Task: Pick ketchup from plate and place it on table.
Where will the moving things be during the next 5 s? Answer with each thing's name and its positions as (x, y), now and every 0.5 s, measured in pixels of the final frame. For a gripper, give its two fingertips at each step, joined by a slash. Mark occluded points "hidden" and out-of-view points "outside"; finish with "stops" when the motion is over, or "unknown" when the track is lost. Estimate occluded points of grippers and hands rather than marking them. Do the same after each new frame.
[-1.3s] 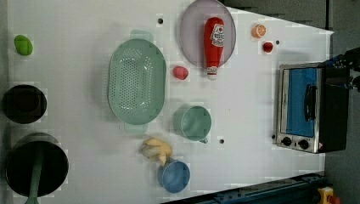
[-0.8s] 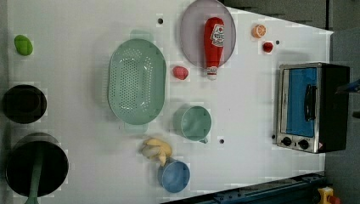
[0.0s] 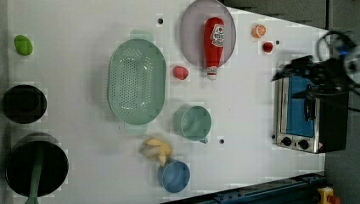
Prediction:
red ketchup bottle: (214, 45) (214, 45) (213, 44) (212, 41) (213, 39) (227, 36) (240, 34) (266, 30) (296, 56) (261, 100) (253, 104)
black robot gripper: (271, 81)/(292, 96) (242, 69)/(261, 79) (222, 60)/(241, 66) (210, 53)/(229, 57) (202, 46)/(221, 49) (215, 43)/(234, 46) (227, 40)/(248, 43) (250, 35)/(273, 40) (281, 59)/(304, 65) (249, 102)/(269, 105) (255, 95)/(274, 102)

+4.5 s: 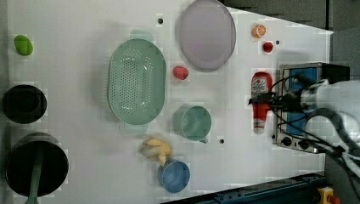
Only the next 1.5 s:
red ketchup bottle: (261, 100) (253, 104) (245, 109) (237, 113)
black robot gripper: (249, 103)/(269, 105) (255, 95)/(274, 102) (261, 88)/(279, 99) (268, 81)/(284, 96)

